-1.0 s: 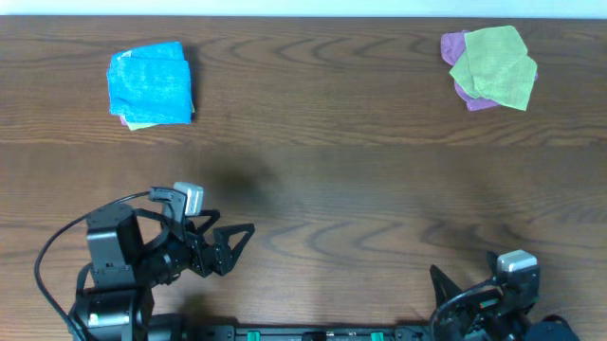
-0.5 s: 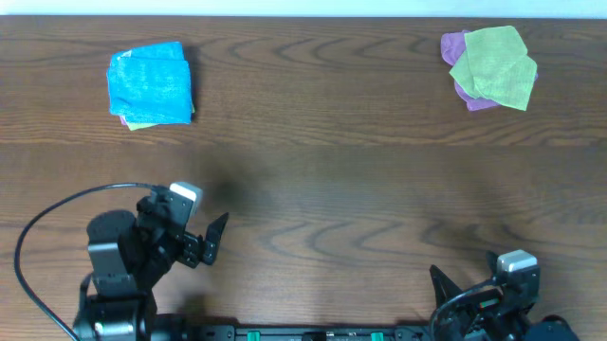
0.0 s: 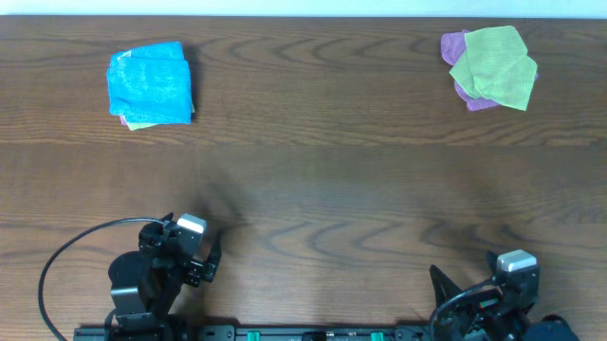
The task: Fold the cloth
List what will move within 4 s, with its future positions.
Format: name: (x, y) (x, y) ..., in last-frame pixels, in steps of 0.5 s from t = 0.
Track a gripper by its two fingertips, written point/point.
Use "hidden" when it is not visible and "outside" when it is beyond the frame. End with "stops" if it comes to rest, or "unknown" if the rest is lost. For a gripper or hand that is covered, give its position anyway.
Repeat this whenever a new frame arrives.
robot's left gripper: (174, 215)/(219, 233) (150, 221)/(198, 224) (144, 224)/(192, 221) stops
robot's right gripper: (432, 267)/(484, 254) (432, 267)/(484, 254) (432, 267)/(484, 254) (433, 262)/(484, 249) (442, 219)/(494, 227) (430, 229)/(479, 231) (426, 231)/(475, 232) stops

